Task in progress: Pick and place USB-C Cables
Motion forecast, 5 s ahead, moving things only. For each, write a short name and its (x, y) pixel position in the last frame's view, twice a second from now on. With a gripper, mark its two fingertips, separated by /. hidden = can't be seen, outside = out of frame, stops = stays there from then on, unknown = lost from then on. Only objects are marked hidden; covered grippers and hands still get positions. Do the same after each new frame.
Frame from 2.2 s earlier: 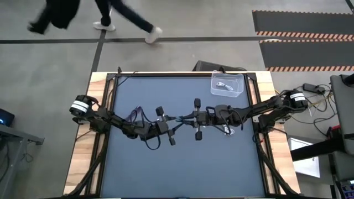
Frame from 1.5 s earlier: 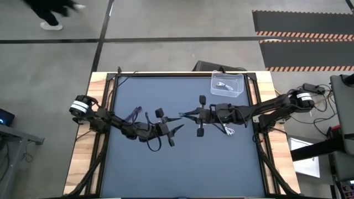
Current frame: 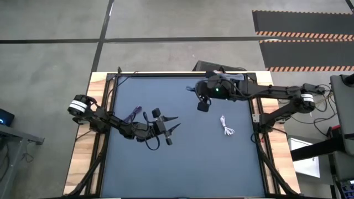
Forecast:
teal bundled cable: (191, 89) (207, 87) (222, 85) (225, 82) (227, 78) (227, 78) (227, 77) (228, 75) (230, 81) (229, 84) (228, 84)
robot's right gripper: (193, 90)/(193, 90) (198, 86)/(198, 86) (207, 82)/(207, 82) (210, 78)/(210, 78) (214, 74)/(214, 74) (213, 74)/(213, 74) (213, 74)/(213, 74) (217, 72)/(217, 72) (219, 79)/(219, 79) (220, 83)/(220, 83) (218, 83)/(218, 83)

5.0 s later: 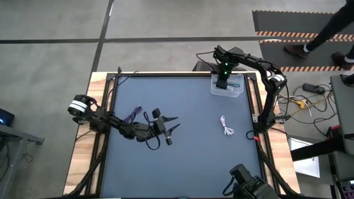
teal bundled cable: (228, 84) (226, 84) (225, 85) (224, 87) (224, 88) (223, 88) (223, 88) (222, 88) (222, 88) hidden (222, 88)
robot's left gripper: (178, 118)/(180, 123) (178, 118)/(180, 123) (178, 118)/(180, 123) (178, 118)/(180, 123) (178, 118)/(180, 123) (178, 118)/(180, 123) (178, 118)/(180, 123) (178, 118)/(180, 123) (176, 116)/(179, 121) (174, 116)/(176, 120) (160, 113)/(163, 116)
robot's right gripper: (218, 83)/(218, 83) (217, 83)/(217, 83) (216, 84)/(216, 84) (217, 87)/(217, 87) (217, 88)/(217, 88) (217, 89)/(217, 89) (217, 90)/(217, 88) (218, 85)/(219, 83) (212, 88)/(213, 86) (200, 104)/(200, 102) (196, 113)/(196, 111)

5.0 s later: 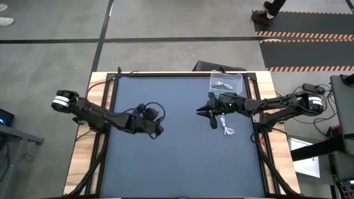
purple bundled cable: (132, 116) (132, 116) (132, 116) (130, 117) (131, 118) (134, 117) (142, 116) (156, 117) (171, 118) (182, 119) (188, 120)
robot's left gripper: (160, 113)/(163, 116) (137, 113)/(140, 116) (132, 112)/(135, 115) (130, 113)/(133, 117) (133, 114)/(135, 117) (135, 114)/(136, 114) (147, 111)/(148, 111) (168, 111)/(168, 111) (175, 116)/(175, 116) (182, 118)/(182, 119) (188, 119)/(188, 120)
robot's right gripper: (196, 113)/(196, 111) (196, 113)/(196, 111) (196, 113)/(196, 111) (196, 113)/(196, 111) (196, 114)/(196, 112) (195, 116)/(195, 114) (196, 116)/(196, 114) (195, 115)/(195, 113) (196, 118)/(196, 116) (196, 119)/(195, 116) (193, 121)/(192, 114)

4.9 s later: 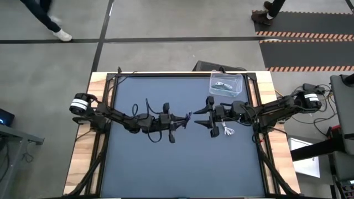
purple bundled cable: (188, 119) (188, 120) (188, 120) (188, 120) (188, 120) (188, 120) (193, 109) (210, 95) (226, 84) (228, 81) (227, 82)
robot's left gripper: (187, 119)/(188, 119) (188, 119)/(188, 120) (188, 120)/(188, 120) (188, 120)/(188, 120) (188, 118)/(189, 121) (186, 117)/(187, 124) (180, 114)/(182, 121) stops
robot's right gripper: (195, 121)/(194, 114) (186, 123)/(184, 116) (185, 122)/(184, 116) (184, 119)/(184, 119) (184, 120)/(184, 119) (184, 120)/(184, 120) (190, 111)/(190, 111) (203, 93)/(203, 93) (216, 80)/(216, 80) (220, 80)/(220, 80) (219, 80)/(219, 80)

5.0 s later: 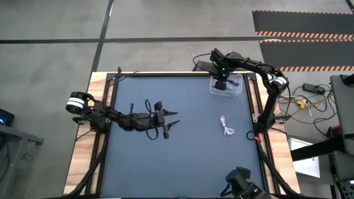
robot's right gripper: (219, 80)/(219, 80) (218, 82)/(218, 82) (218, 83)/(218, 83) (217, 84)/(218, 82) (220, 80)/(221, 78) (213, 86)/(214, 84) (214, 113)/(216, 112) (224, 122)/(226, 120) (222, 124)/(224, 123) stops

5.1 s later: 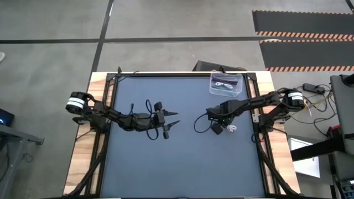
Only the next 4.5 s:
white bundled cable: (228, 124) (216, 114) (215, 98) (221, 87) (226, 79) (226, 79) (225, 82) stops
robot's right gripper: (223, 124)/(223, 124) (209, 114)/(209, 114) (209, 96)/(209, 96) (219, 85)/(219, 85) (225, 78)/(225, 78) (223, 80)/(223, 80) (222, 82)/(222, 82) (221, 84)/(221, 84) (221, 84)/(222, 82) (215, 81)/(216, 78)

